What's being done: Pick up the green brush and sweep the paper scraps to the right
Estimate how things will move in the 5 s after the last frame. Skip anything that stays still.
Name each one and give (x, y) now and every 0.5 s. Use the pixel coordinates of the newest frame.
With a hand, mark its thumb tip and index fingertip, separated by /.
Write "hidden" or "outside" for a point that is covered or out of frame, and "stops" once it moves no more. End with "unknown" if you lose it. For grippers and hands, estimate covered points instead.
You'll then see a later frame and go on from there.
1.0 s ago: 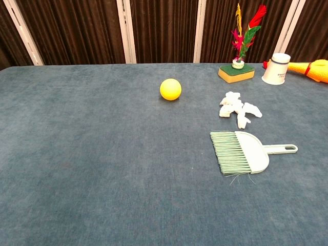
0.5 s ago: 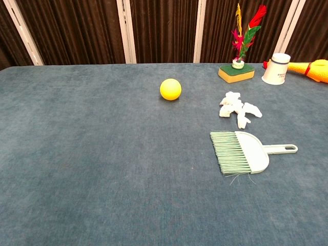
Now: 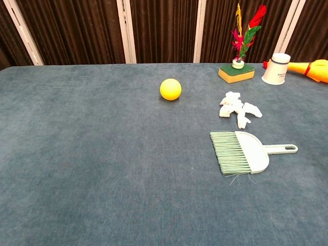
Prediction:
green hand brush: (247, 152) (247, 152) (247, 152) (247, 152) (247, 152) (248, 153) (243, 134) (234, 115) (231, 105) (253, 99) (300, 76)
white crumpled paper scraps: (239, 108) (239, 108) (239, 108) (239, 108) (239, 108) (239, 108) (239, 108) (239, 108) (239, 108) (244, 107) (260, 104)
right robot hand: outside (303, 141)/(289, 122) (289, 148)/(279, 133) (290, 153)/(280, 138) (286, 158)/(278, 143) (285, 159)/(280, 147) (282, 129)/(277, 118) (273, 105)/(268, 94) (266, 95)/(261, 86) (274, 93)/(270, 84) outside

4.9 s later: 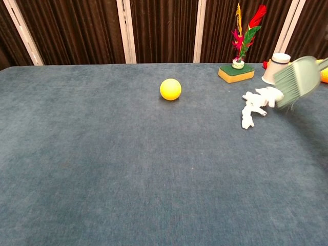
green hand brush: (303, 79) (289, 65) (244, 112) (284, 86) (306, 60) (281, 73) (278, 84) (310, 75) (324, 61) (296, 106) (287, 130)
white crumpled paper scraps: (260, 104) (260, 104) (260, 104) (269, 98) (276, 97) (277, 99) (278, 99) (297, 96) (302, 95) stops
right robot hand: outside outside (278, 91)/(270, 83) outside outside (310, 55)/(303, 46) (311, 66)/(306, 57) outside outside outside (325, 137)/(293, 98)

